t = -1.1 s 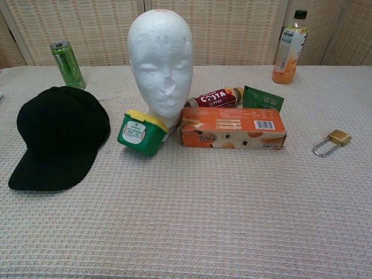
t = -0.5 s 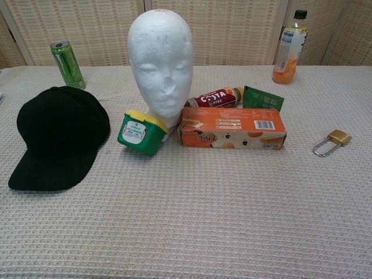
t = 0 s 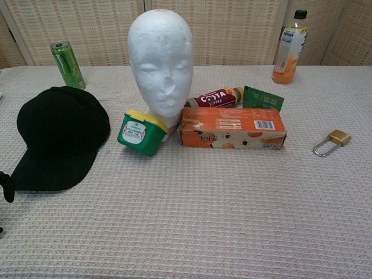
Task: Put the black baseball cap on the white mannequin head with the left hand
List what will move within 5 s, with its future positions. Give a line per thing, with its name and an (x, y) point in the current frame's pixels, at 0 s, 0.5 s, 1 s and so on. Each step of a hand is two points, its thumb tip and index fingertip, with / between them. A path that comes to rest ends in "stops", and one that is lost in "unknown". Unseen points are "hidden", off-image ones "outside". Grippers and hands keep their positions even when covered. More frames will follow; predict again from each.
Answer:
black baseball cap: (60, 138) (60, 138) (61, 138) (67, 128) (64, 105) (58, 76) (70, 25) (110, 2) (145, 1) (167, 5) (153, 18)
left robot hand: (2, 230)/(10, 201) (35, 203)/(42, 169) (40, 187)/(41, 170) (35, 171)/(37, 158) (26, 137)/(26, 123) (16, 89)/(16, 76) outside outside outside outside (92, 11)/(95, 6)

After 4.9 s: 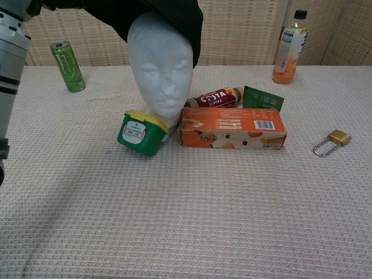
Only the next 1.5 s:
black baseball cap: (153, 14) (152, 33) (159, 43) (159, 43)
left robot hand: (95, 2)/(97, 0) (86, 48)/(82, 31) (87, 89)/(62, 53) outside

